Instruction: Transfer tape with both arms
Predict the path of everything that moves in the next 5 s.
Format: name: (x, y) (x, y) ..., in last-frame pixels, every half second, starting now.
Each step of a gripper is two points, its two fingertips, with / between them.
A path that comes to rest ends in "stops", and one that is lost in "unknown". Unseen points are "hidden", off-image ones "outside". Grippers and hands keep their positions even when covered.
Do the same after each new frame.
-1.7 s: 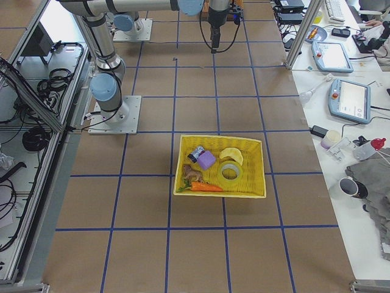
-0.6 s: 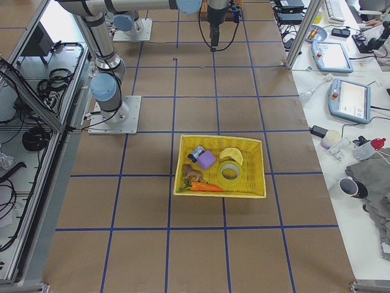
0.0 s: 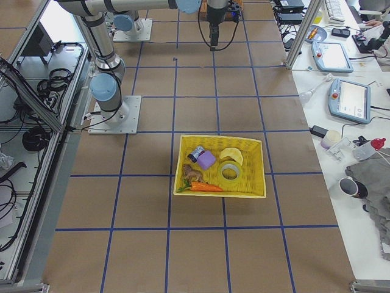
yellow tape roll: (230, 173) (230, 173) (230, 173) (230, 173) (230, 173) (230, 173) (230, 173) (228, 174) (227, 175) (228, 131) (230, 97)
robot's right gripper: (212, 39)/(212, 51) (212, 39)/(212, 51) (207, 39)/(208, 52) (214, 49)/(216, 62) (225, 97)/(225, 113) (230, 142)/(231, 158) (228, 154)/(228, 170) (224, 159)/(224, 168) (225, 163)/(225, 166) (228, 134)/(229, 138) (227, 76)/(227, 78)

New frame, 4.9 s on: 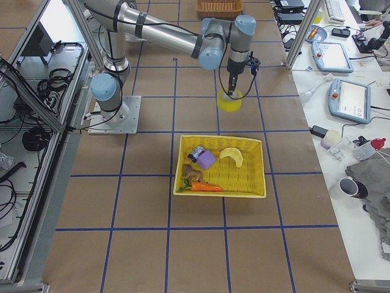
yellow tape roll: (230, 101) (230, 87) (231, 73) (231, 62) (231, 62) (231, 62) (231, 62) (232, 61) (233, 58) (234, 56) hidden
robot's left gripper: outside outside outside outside outside (216, 23)/(225, 27) (224, 42)/(236, 45) (224, 51)/(236, 54) (222, 56)/(230, 59) (228, 52)/(231, 53) (234, 22)/(236, 23)
robot's right gripper: (230, 91)/(229, 93) (227, 59)/(226, 62) (235, 56)/(234, 58) (234, 52)/(232, 56) (239, 44)/(235, 54) (226, 49)/(224, 61) (207, 45)/(207, 57) (206, 45)/(206, 57) (208, 41)/(209, 53) stops

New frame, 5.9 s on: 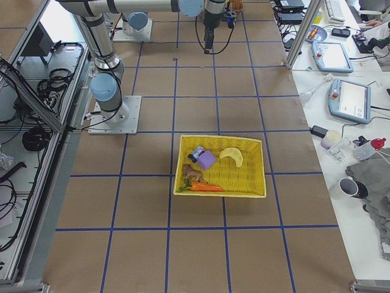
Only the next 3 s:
robot's left gripper: outside outside/(218, 2) outside outside outside stops
robot's right gripper: (206, 42)/(206, 54) (206, 43)/(206, 55) (207, 43)/(207, 55) (212, 40)/(212, 52) stops

